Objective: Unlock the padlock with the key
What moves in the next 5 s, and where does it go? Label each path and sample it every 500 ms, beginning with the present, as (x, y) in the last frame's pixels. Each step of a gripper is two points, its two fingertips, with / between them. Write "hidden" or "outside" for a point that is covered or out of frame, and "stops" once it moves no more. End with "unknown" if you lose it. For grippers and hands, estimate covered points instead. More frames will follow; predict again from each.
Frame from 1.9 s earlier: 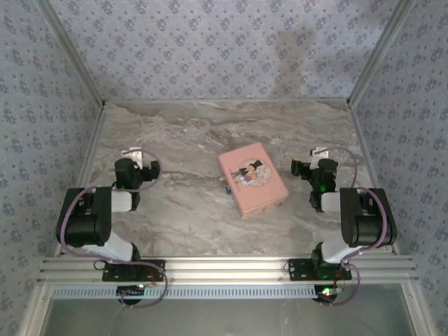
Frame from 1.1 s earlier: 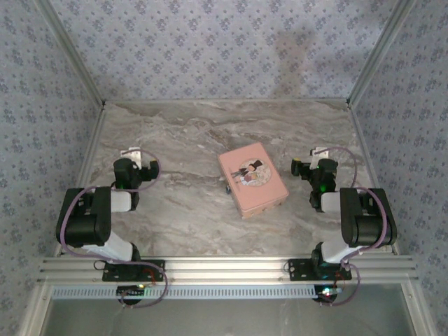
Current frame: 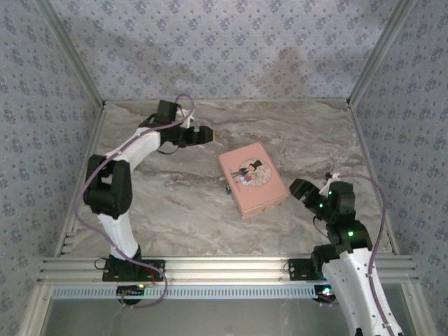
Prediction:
pink tin box: (253, 180) (252, 180) (239, 174) (232, 165) stops
small silver keys on ring: (173, 181) (173, 181) (173, 181) (173, 181) (173, 181) (173, 181) (173, 181) (173, 181) (189, 159) (219, 148) (239, 150)
robot's left gripper: (199, 142)/(213, 138) (228, 155)/(240, 155) (208, 169)/(221, 168) (199, 167)/(215, 163) (169, 166)/(186, 158) (165, 183)/(175, 175) (168, 182)/(174, 177) (171, 177)/(171, 177) (181, 154)/(181, 154) (219, 143)/(219, 143) (236, 152)/(236, 152)
robot's right gripper: (292, 183)/(305, 193) (268, 199)/(280, 209) (263, 168)/(275, 176) (252, 150)/(266, 158) (256, 151)/(274, 155) (253, 169)/(272, 170) (256, 179)/(272, 180) (256, 185)/(272, 185) (245, 177)/(259, 175) (235, 168)/(241, 165) (237, 164)/(243, 160)

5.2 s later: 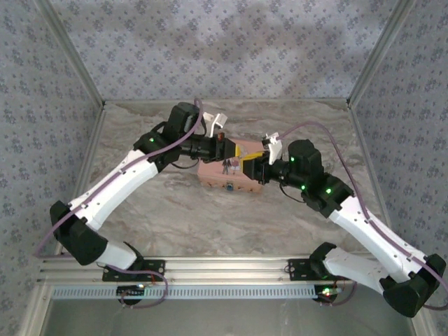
robot's left gripper: (239, 153)/(239, 153) (243, 155)/(243, 155) (242, 155)/(245, 155) (221, 153)/(233, 151) (226, 154)/(231, 155) (234, 157)/(236, 158) (238, 156)/(239, 156) (237, 154)/(237, 154) (229, 188)/(229, 188) (212, 197)/(212, 197) (224, 197)/(224, 197)
robot's right gripper: (240, 162)/(245, 159) (241, 161)/(243, 159) (243, 160)/(244, 160) (247, 157)/(247, 157) (246, 153)/(247, 153) (245, 153)/(245, 153) (245, 152)/(246, 152) (250, 158)/(256, 156) (264, 177)/(272, 178) (256, 183)/(263, 184) (243, 190)/(250, 189)

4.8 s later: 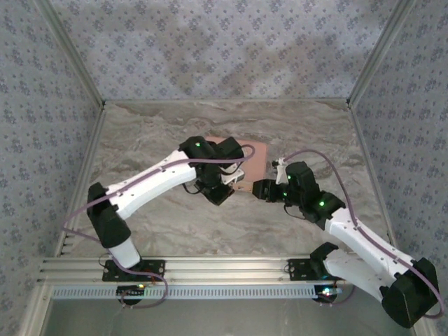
small silver keys on ring: hidden (233, 200) (234, 200) (234, 200) (234, 200) (234, 195) (235, 193) (236, 192) (233, 192) (226, 173) (228, 168)
robot's left gripper: (218, 200)/(218, 200) (229, 199)/(229, 199) (230, 200)/(230, 200) (230, 200)/(230, 200) (230, 199)/(230, 199) (230, 193)/(230, 193) (234, 193)/(234, 193) (232, 190)/(232, 190) (231, 192)/(231, 192) (213, 169)/(224, 170) (220, 172)/(227, 171)
robot's right gripper: (252, 187)/(258, 187) (235, 194)/(242, 191) (233, 195)/(239, 190) (233, 198)/(241, 192) (241, 193)/(249, 190) (242, 188)/(248, 184) (237, 191)/(241, 185) (237, 193)/(238, 190) (236, 193)/(236, 193) (245, 184)/(245, 183) (237, 178)/(237, 177)

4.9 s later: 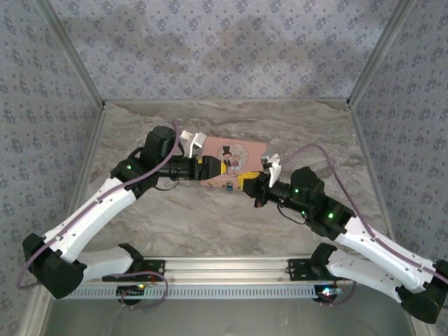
small silver keys on ring: (227, 169) (232, 167) (233, 170) (233, 173) (230, 174) (232, 174) (232, 175) (232, 176) (231, 178) (230, 180) (235, 178)
robot's left gripper: (216, 170)/(225, 169) (224, 164)/(229, 166) (223, 162)/(231, 166) (229, 165)/(233, 168) (232, 166)/(232, 166) (233, 171)/(233, 171) stops

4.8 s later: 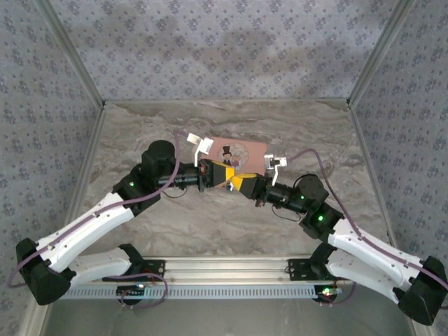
small blue padlock: (229, 187) (229, 187) (229, 187) (229, 187) (229, 186) (232, 185) (234, 183) (234, 182) (237, 183) stops
small silver keys on ring: (230, 182) (244, 172) (258, 161) (264, 153) hidden hidden hidden hidden hidden hidden hidden
robot's left gripper: (233, 170)/(233, 170) (231, 169)/(235, 172) (212, 177)/(228, 181) (202, 192)/(221, 195) (216, 190)/(233, 194) (227, 186)/(241, 192) (231, 185)/(244, 193) (232, 183)/(246, 192) (236, 184)/(248, 193) (237, 184)/(249, 191) (240, 184)/(249, 188)
robot's right gripper: (233, 179)/(233, 179) (235, 180)/(235, 179) (260, 164)/(261, 164) (266, 145)/(266, 145) (259, 127)/(259, 127) (253, 129)/(254, 129) (250, 133)/(250, 133) stops

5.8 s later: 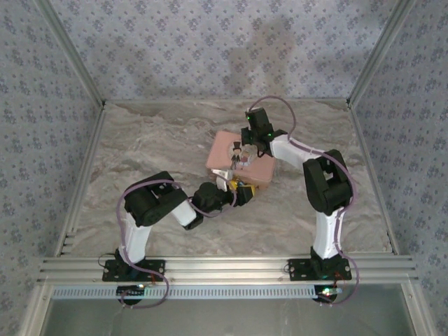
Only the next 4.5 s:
pink tin box: (241, 160) (240, 159) (240, 158) (241, 158) (242, 157) (245, 155) (246, 152) (247, 151) stops
small blue padlock: (240, 183) (238, 181) (237, 180) (238, 180) (241, 178) (245, 174) (246, 170) stops
small silver keys on ring: hidden hidden hidden hidden (263, 156) (264, 172) (264, 181) (258, 183) (251, 179) (249, 176)
robot's left gripper: (240, 182)/(253, 186) (237, 181)/(246, 182) (236, 179)/(240, 180) (238, 180)/(239, 180) (239, 180)/(239, 180) (244, 177)/(245, 176) (245, 171)/(246, 170) (247, 166)/(247, 166) stops
robot's right gripper: (248, 133)/(249, 133) (250, 135)/(250, 135) (252, 139)/(252, 139) (253, 139)/(254, 139) (261, 146)/(261, 146) (266, 178)/(267, 178) (265, 186)/(266, 186) (259, 187)/(259, 187) (253, 180)/(253, 181) (251, 177)/(252, 177)

